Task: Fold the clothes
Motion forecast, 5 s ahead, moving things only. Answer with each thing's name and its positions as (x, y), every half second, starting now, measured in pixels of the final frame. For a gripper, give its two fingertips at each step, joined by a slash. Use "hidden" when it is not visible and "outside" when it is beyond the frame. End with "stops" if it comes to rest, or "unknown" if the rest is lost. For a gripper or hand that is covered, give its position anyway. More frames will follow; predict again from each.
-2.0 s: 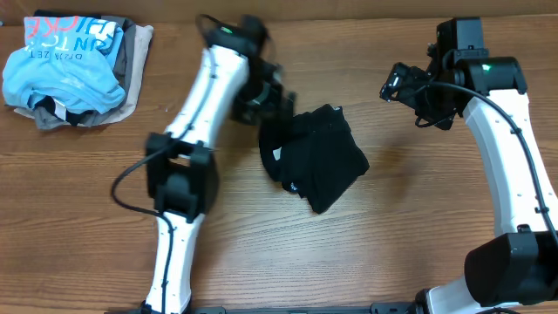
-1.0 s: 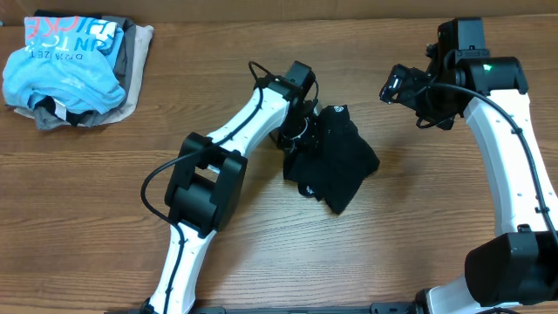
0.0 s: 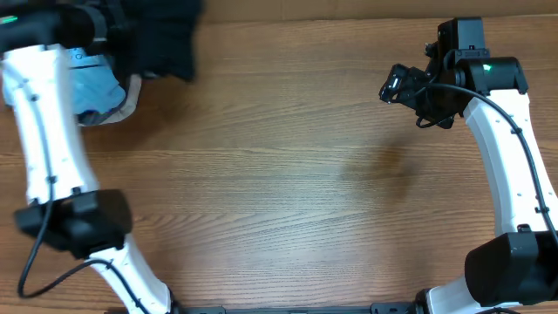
black folded garment: (158, 32) (64, 39) (44, 37) (41, 28) (52, 33) (62, 39) (60, 39) (62, 40) (63, 40) (66, 45) (71, 54)
robot's left gripper: (128, 26)/(130, 24) (23, 37)/(24, 36) (9, 36)/(9, 35) (6, 23)/(7, 21) (32, 39)/(30, 32) (40, 39)/(30, 5) (14, 4)/outside outside outside (59, 80)/(96, 66) (64, 87)/(99, 70)

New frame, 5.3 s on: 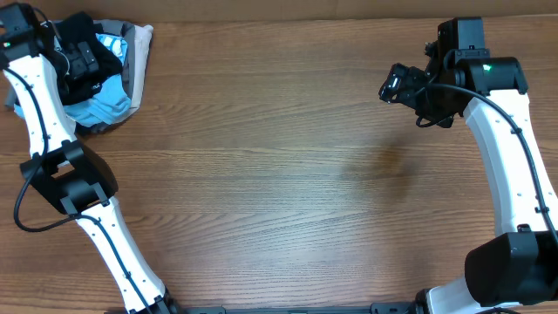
robot's left gripper: (62, 84)/(97, 66) (1, 18)/outside outside stops
robot's right gripper: (382, 94)/(422, 111) (397, 55)/(443, 69) (450, 84)/(512, 94) (452, 113)/(514, 124) (437, 93)/(497, 99) (416, 140)/(467, 139) (410, 158)/(460, 151) (404, 171)/(451, 165) (396, 178)/(441, 175) stops

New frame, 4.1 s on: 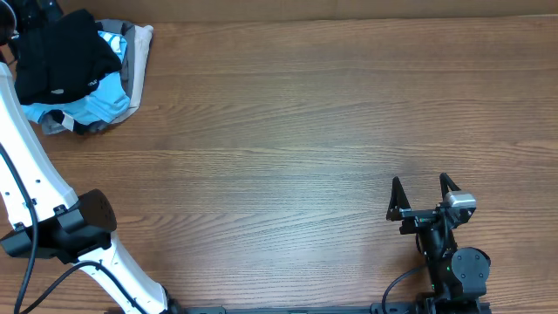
robot's left gripper: outside outside outside outside (8, 18)/outside (64, 65)/(124, 52) (102, 192)/(157, 180) (113, 168)/(169, 164) (140, 167)/(193, 173) (150, 177)/(199, 182) (155, 182)/(202, 188)

